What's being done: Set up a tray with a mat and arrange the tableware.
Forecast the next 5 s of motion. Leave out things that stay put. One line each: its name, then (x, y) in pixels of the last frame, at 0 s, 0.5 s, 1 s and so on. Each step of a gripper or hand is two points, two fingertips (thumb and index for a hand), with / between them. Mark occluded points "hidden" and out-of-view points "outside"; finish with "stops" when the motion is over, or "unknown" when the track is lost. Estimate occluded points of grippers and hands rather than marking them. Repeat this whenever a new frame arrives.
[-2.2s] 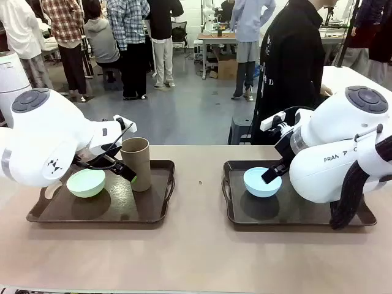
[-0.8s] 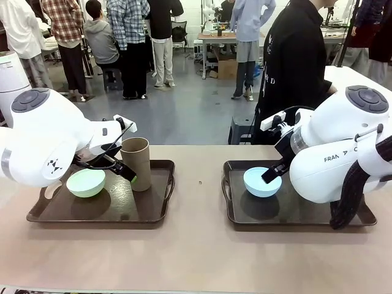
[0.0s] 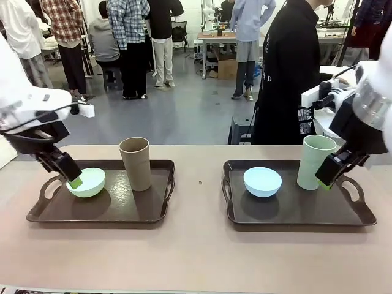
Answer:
blue cloth mat: hidden hidden hidden (337, 88) (311, 97) (287, 106) (267, 115) (268, 123) (271, 126) (275, 127) (275, 125)
hand on the left: outside outside outside (337, 84)/(339, 92) (305, 92)/(302, 101) (276, 99)/(272, 107) (253, 106)/(247, 113) (252, 115)/(246, 121) (254, 119)/(248, 125) (259, 119)/(252, 124) (257, 116)/(251, 121)
hand on the right: (342, 81)/(349, 85) (340, 80)/(346, 83) (337, 79)/(343, 82) (335, 78)/(341, 81) (314, 84)/(317, 88) (296, 95)/(301, 100) (283, 106)/(289, 111) (285, 113)/(292, 118) (289, 116)/(296, 121) (294, 117)/(301, 122) (295, 116)/(301, 120)
robot's left gripper: (79, 185)/(56, 169) (82, 166)/(61, 160) (74, 151)/(56, 157) (42, 121)/(49, 144) (34, 115)/(47, 141) (32, 120)/(47, 150) stops
robot's right gripper: (354, 163)/(323, 184) (347, 150)/(319, 160) (372, 146)/(347, 143) (362, 153)/(367, 134) (370, 150)/outside (385, 145)/outside (379, 147)/outside stops

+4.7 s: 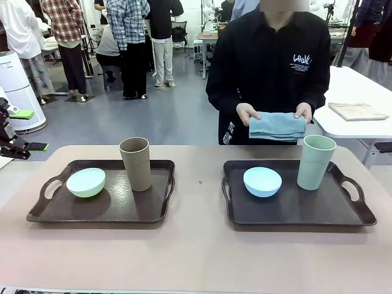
blue cloth mat: (277, 127) (273, 124) (269, 116) (261, 107) (259, 101) (261, 107) (269, 114) (269, 114) (268, 115) (264, 115) (260, 113)
hand on the left: (260, 118)/(254, 123) (256, 115)/(249, 120) (254, 102)/(249, 109) (260, 85)/(260, 89) (264, 78)/(266, 81) (262, 84)/(262, 88) (265, 85)/(264, 92) (266, 85)/(267, 95) (264, 86)/(267, 96) (260, 85)/(267, 94) (254, 85)/(262, 93)
hand on the right: (296, 116)/(303, 121) (294, 115)/(300, 120) (289, 109)/(297, 115) (279, 104)/(289, 117) (273, 91)/(276, 101) (274, 84)/(271, 89) (279, 85)/(276, 90) (273, 86)/(270, 90) (269, 86)/(267, 91) (270, 85)/(267, 89) (278, 82)/(273, 87)
robot's left gripper: (32, 118)/(47, 147) (32, 118)/(47, 148) (36, 112)/(45, 139) (54, 56)/(39, 70) (72, 57)/(54, 72) (157, 104)/(124, 105) (156, 95)/(122, 97) (189, 113)/(157, 116) (190, 110)/(158, 114) (200, 119)/(170, 124) (216, 127)/(187, 131)
robot's right gripper: (379, 147)/outside (379, 147)/outside (385, 149)/outside outside outside outside outside outside outside (372, 105)/outside (382, 120)/outside

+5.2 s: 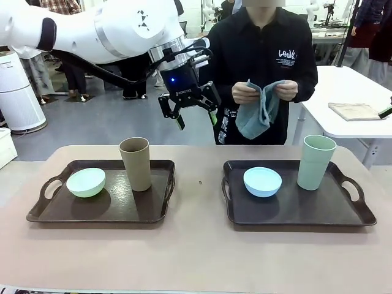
blue cloth mat: (258, 112) (266, 112) (272, 107) (274, 104) (271, 105) (264, 104) (259, 106) (258, 107) (261, 107) (265, 107) (261, 107)
hand on the left: (251, 85)/(259, 92) (240, 85)/(247, 91) (234, 83)/(240, 89) (233, 82)/(238, 87) (241, 77)/(247, 81) (259, 68)/(263, 72) (267, 64)/(270, 69) (260, 71)/(262, 76) (254, 76)/(256, 82) (253, 72)/(253, 77) (252, 72)/(256, 77)
hand on the right: (282, 81)/(277, 86) (305, 81)/(302, 86) (314, 82)/(314, 86) (321, 85)/(318, 90) (308, 90)/(310, 97) (287, 91)/(292, 100) (272, 85)/(274, 93) (269, 73)/(265, 78) (276, 71)/(272, 77) (285, 77)/(280, 83) (267, 71)/(265, 79)
robot's left gripper: (214, 124)/(185, 128) (215, 126)/(186, 131) (230, 139)/(200, 141) (244, 145)/(215, 146) (247, 145)/(217, 146) (251, 147)/(222, 148) (257, 153)/(229, 154) (257, 155)/(229, 156) (257, 155)/(229, 156) (259, 157)/(231, 158) (260, 170)/(233, 168)
robot's right gripper: (381, 118)/outside (367, 115)/(388, 134) (354, 119)/(374, 133) (338, 132)/(357, 145) (336, 136)/(355, 149) (328, 140)/(347, 153) (309, 145)/(328, 157) (309, 149)/(330, 160) (308, 148)/(329, 159) (315, 154)/(336, 165) (305, 158)/(325, 169)

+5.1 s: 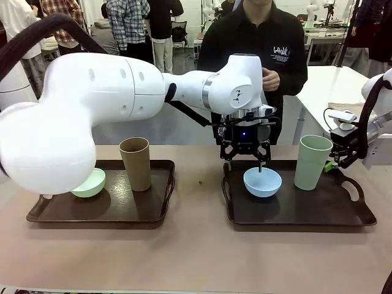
light blue bowl: (262, 182) (262, 182) (262, 182) (262, 182) (262, 182) (262, 182) (264, 178) (265, 175) (273, 141) (279, 120) (280, 118)
tall green cup: (312, 162) (312, 163) (312, 164) (312, 164) (312, 164) (311, 164) (316, 159) (322, 155) (339, 128) (345, 114) (346, 112)
blue cloth mat: (260, 107) (260, 110) (261, 112) (260, 116) (264, 121) (265, 121) (265, 108) (265, 96) (269, 108) (273, 111) (280, 130)
hand on the left: (252, 72)/(256, 77) (251, 75)/(255, 80) (250, 78)/(254, 83) (233, 80)/(233, 86) (223, 81)/(224, 87) (214, 80)/(216, 86) (217, 65)/(220, 73) (220, 50)/(224, 60) (221, 63)/(226, 71) (227, 66)/(232, 74) (230, 99)/(235, 107)
hand on the right: (263, 69)/(262, 78) (268, 74)/(266, 82) (273, 78)/(271, 85) (288, 81)/(287, 89) (302, 81)/(302, 90) (309, 78)/(304, 91) (314, 64)/(308, 76) (319, 50)/(312, 61) (330, 63)/(323, 70) (340, 63)/(331, 72) (349, 95)/(347, 103)
robot's left gripper: (260, 171)/(232, 169) (258, 170)/(231, 169) (259, 174)/(232, 172) (263, 183)/(236, 180) (256, 185)/(241, 183) (254, 184)/(242, 183) (250, 182)/(248, 182) (250, 178)/(248, 178) (254, 144)/(253, 144) (262, 115)/(261, 115) (260, 124)/(258, 124)
robot's right gripper: (304, 158)/(324, 169) (304, 161)/(326, 173) (304, 165)/(326, 176) (299, 165)/(321, 177) (298, 172)/(307, 177) (298, 171)/(309, 177) (295, 168)/(315, 178) (304, 162)/(322, 173) (324, 129)/(341, 141) (326, 116)/(346, 129) (326, 119)/(346, 132)

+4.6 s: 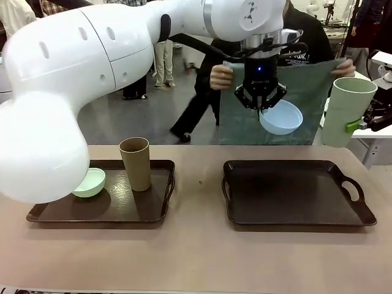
light blue bowl: (281, 117) (280, 118) (280, 120) (280, 121) (280, 121) (280, 121) (280, 121) (280, 121) (280, 121) (276, 130) (271, 141)
tall green cup: (346, 111) (346, 113) (346, 114) (345, 115) (345, 115) (345, 115) (345, 115) (345, 115) (345, 115) (340, 125) (332, 138)
blue cloth mat: (274, 110) (281, 135) (289, 160) (296, 186) (297, 198) (297, 205) stops
hand on the left: (228, 66)/(233, 73) (231, 107)/(236, 116) (234, 148)/(238, 158) (238, 189)/(241, 201) (225, 180)/(221, 192) (220, 164)/(214, 171) (228, 153)/(225, 158) (238, 140)/(237, 146) (259, 129)/(261, 137) stops
hand on the right: (342, 62)/(333, 72) (351, 103)/(350, 111) (361, 144)/(368, 151) (370, 185)/(385, 190) (357, 179)/(369, 185) (335, 163)/(343, 166) (319, 150)/(324, 153) (304, 137)/(304, 142) (283, 129)/(279, 136) (274, 127)/(271, 134) (268, 125)/(268, 134)
robot's left gripper: (261, 119)/(260, 119) (260, 124)/(258, 124) (260, 124)/(259, 124) (260, 124)/(259, 124) (260, 124)/(259, 124) (260, 124)/(259, 124) (260, 124)/(259, 124) (260, 124)/(259, 124) (260, 124)/(259, 124) (261, 133)/(259, 133) (256, 155)/(254, 156)
robot's right gripper: (326, 116)/(346, 129) (326, 119)/(346, 132) (326, 119)/(346, 132) (326, 119)/(346, 132) (326, 119)/(346, 132) (326, 119)/(346, 132) (326, 119)/(346, 132) (326, 119)/(346, 132) (326, 119)/(346, 132) (317, 131)/(331, 144) (312, 143)/(325, 156)

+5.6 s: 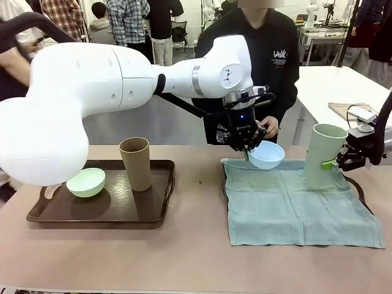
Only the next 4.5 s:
light blue bowl: (266, 155) (265, 166) (264, 175) stops
tall green cup: (323, 153) (317, 162) (314, 166) stops
beige cloth mat: (358, 111) (358, 111) (358, 111) (358, 111) (358, 111) (357, 111) (350, 110) (334, 101) (326, 100) (321, 103)
hand on the left: (257, 129)/(260, 135) (278, 122)/(277, 128) (305, 114)/(302, 119) (330, 108)/(329, 114) (355, 109)/(359, 111) (363, 109)/(367, 113) (362, 108)/(367, 113) (346, 97)/(349, 103) (327, 94)/(327, 100) (314, 95)/(312, 102)
hand on the right: (262, 123)/(265, 133) (277, 117)/(281, 124) (303, 106)/(306, 110) (320, 97)/(325, 98) (327, 94)/(333, 94) (337, 96)/(344, 97) (341, 96)/(349, 97) (332, 86)/(338, 88) (322, 86)/(329, 88) (319, 88)/(325, 91)
robot's left gripper: (250, 159)/(249, 160) (249, 172)/(248, 173) (254, 179)/(243, 180) (253, 185)/(238, 186) (258, 175)/(231, 177) (258, 164)/(230, 166) (244, 134)/(212, 132) (224, 113)/(189, 107) (221, 110)/(185, 104) (222, 111)/(186, 105)
robot's right gripper: (308, 154)/(321, 166) (301, 165)/(315, 176) (299, 167)/(315, 180) (301, 168)/(317, 181) (315, 163)/(331, 175) (331, 155)/(346, 166) (355, 129)/(354, 133) (386, 113)/(366, 118) (387, 110)/(366, 116) (388, 110)/(367, 116)

